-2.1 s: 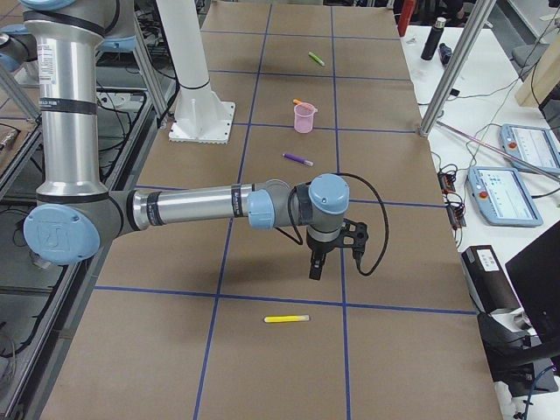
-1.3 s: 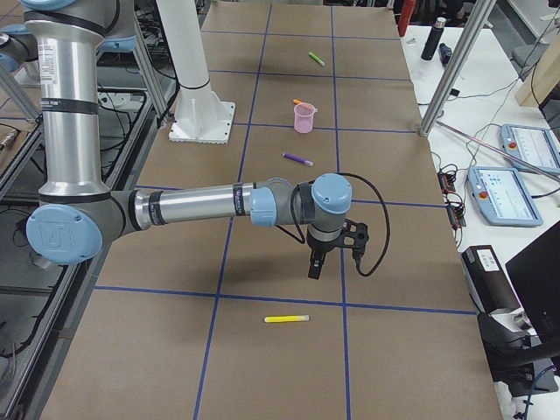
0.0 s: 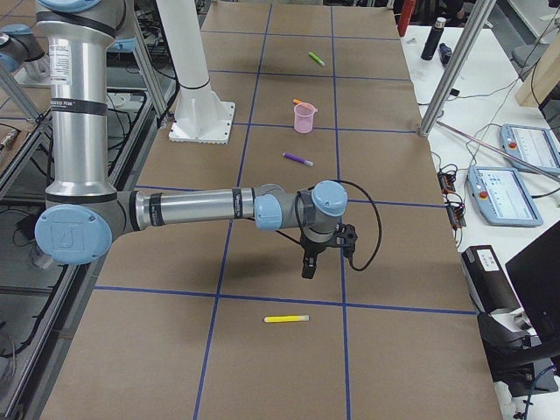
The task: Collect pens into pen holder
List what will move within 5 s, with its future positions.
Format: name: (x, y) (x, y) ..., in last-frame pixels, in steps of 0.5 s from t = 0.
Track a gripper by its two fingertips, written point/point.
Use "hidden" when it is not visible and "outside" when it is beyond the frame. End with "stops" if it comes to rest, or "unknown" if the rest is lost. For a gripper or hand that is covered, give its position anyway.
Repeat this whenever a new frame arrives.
robot's right gripper: (308, 249)/(306, 275) (304, 274)/(305, 301) (298, 290)/(300, 316) (294, 299)/(296, 322) (295, 301)/(297, 322) (294, 304)/(296, 325) (298, 304)/(300, 325) (297, 307)/(298, 326) (295, 308)/(296, 326) stops

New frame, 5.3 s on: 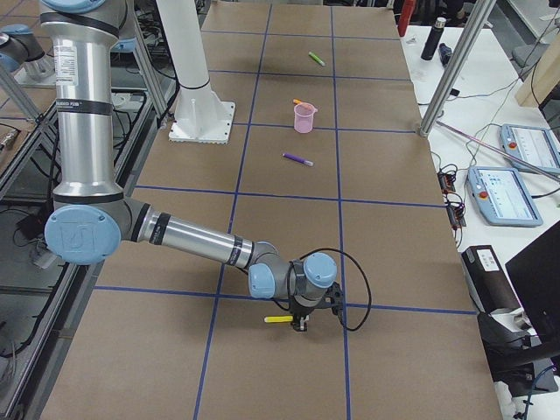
yellow pen: (287, 318) (291, 311) (295, 304) (305, 268) (317, 221) (327, 176) (323, 141) (320, 112) (315, 111) (311, 109) (308, 111)
robot's left gripper: outside outside outside outside (320, 4)/(316, 8) (325, 22)/(321, 26) (325, 32)/(318, 37) (326, 34)/(316, 40) stops
robot's right gripper: (293, 313)/(294, 323) (292, 316)/(292, 322) (298, 304)/(299, 309) (315, 276)/(315, 281) (328, 226)/(327, 230) (332, 173)/(331, 177) (331, 133)/(329, 137) (321, 109)/(319, 112) (318, 105)/(316, 108) (314, 106)/(312, 109) (314, 109)/(312, 112)

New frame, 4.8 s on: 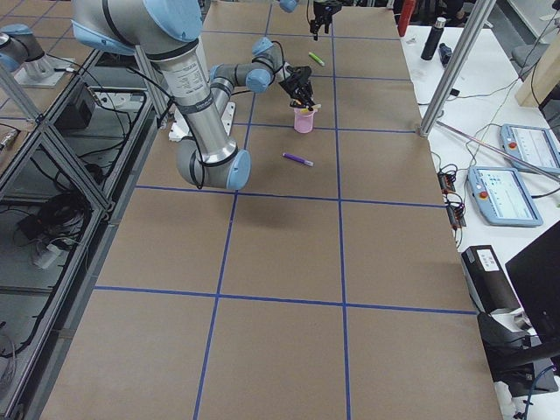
green pen: (316, 59) (316, 59) (316, 59) (316, 59) (316, 59) (316, 59) (316, 59) (316, 59) (321, 54) (326, 49) (329, 48)
robot's left gripper: (326, 34)/(316, 41) (325, 35)/(316, 42) (324, 37)/(314, 44) (323, 48)/(314, 53) (321, 56)/(311, 59) (323, 58)/(314, 60) (324, 60)/(316, 62) (323, 60)/(317, 62) (321, 61)/(318, 62) (327, 54)/(324, 55) (336, 46)/(333, 47)
robot's right gripper: (314, 108)/(312, 111) (314, 107)/(310, 113) (314, 94)/(305, 110) (320, 103)/(312, 120) (323, 114)/(316, 131) (323, 118)/(316, 135) stops

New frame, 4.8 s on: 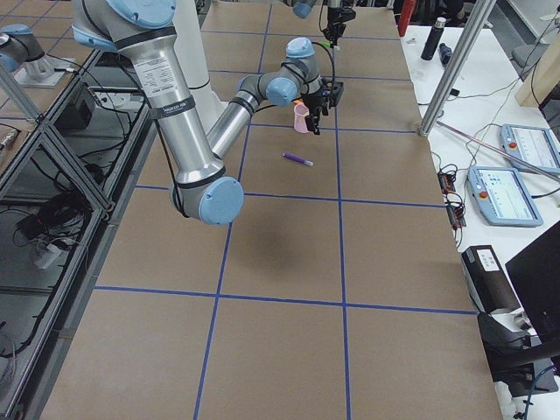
green pen: (330, 45) (327, 54) (325, 60) hidden hidden hidden hidden hidden hidden hidden hidden
robot's left gripper: (334, 48)/(331, 49) (332, 52)/(330, 53) (326, 71)/(323, 72) (323, 84)/(320, 85) (319, 96)/(316, 97) (318, 95)/(315, 97) (319, 94)/(313, 97) (318, 89)/(310, 93) (320, 81)/(314, 84) (325, 73)/(320, 77) (325, 70)/(320, 73)
robot's right gripper: (325, 117)/(318, 134) (327, 126)/(320, 143) (328, 138)/(321, 155) (328, 140)/(322, 157) (328, 140)/(322, 157) (329, 139)/(322, 156) (329, 138)/(322, 155) (328, 139)/(321, 156) (319, 135)/(312, 152) (321, 142)/(312, 157) (315, 148)/(307, 160)

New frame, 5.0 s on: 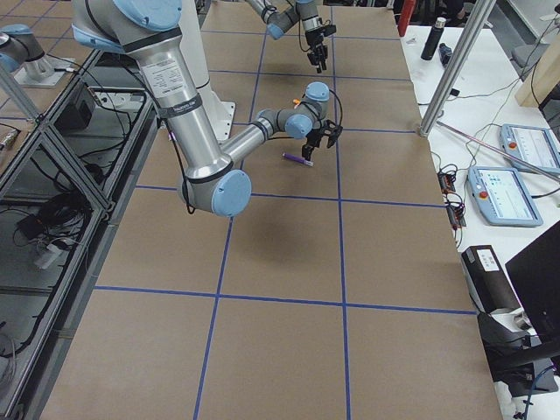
purple pen: (297, 159) (297, 159) (297, 159) (297, 159) (297, 159) (297, 159) (303, 150) (313, 135) (323, 120) (317, 114) (312, 108)
robot's left gripper: (325, 70)/(320, 73) (326, 67)/(317, 72) (326, 67)/(317, 72) (326, 67)/(317, 72) (326, 66)/(317, 71) (326, 66)/(317, 71) (325, 68)/(317, 73) (318, 78)/(309, 84) (314, 82)/(304, 90) stops
robot's right gripper: (316, 148)/(308, 160) (309, 150)/(301, 161) (306, 153)/(299, 163) (303, 155)/(297, 164) (301, 159)/(297, 164) (300, 159)/(298, 162) (303, 151)/(301, 154) (313, 138)/(311, 141) (325, 118)/(323, 121) (327, 100)/(325, 104) (317, 103)/(315, 106)

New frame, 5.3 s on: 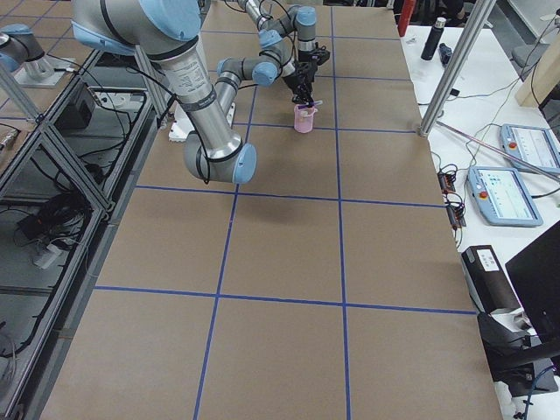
purple pen: (310, 105) (307, 110) (305, 116) hidden hidden hidden hidden hidden hidden hidden hidden
robot's left gripper: (312, 82)/(302, 90) (312, 83)/(302, 91) (308, 89)/(298, 97) (312, 96)/(303, 104) (313, 97)/(304, 104) (312, 98)/(304, 106) (315, 102)/(307, 109) stops
robot's right gripper: (312, 105)/(311, 108) (310, 104)/(308, 108) (312, 96)/(305, 111) (319, 100)/(312, 117) (323, 108)/(316, 126) (324, 111)/(317, 128) stops

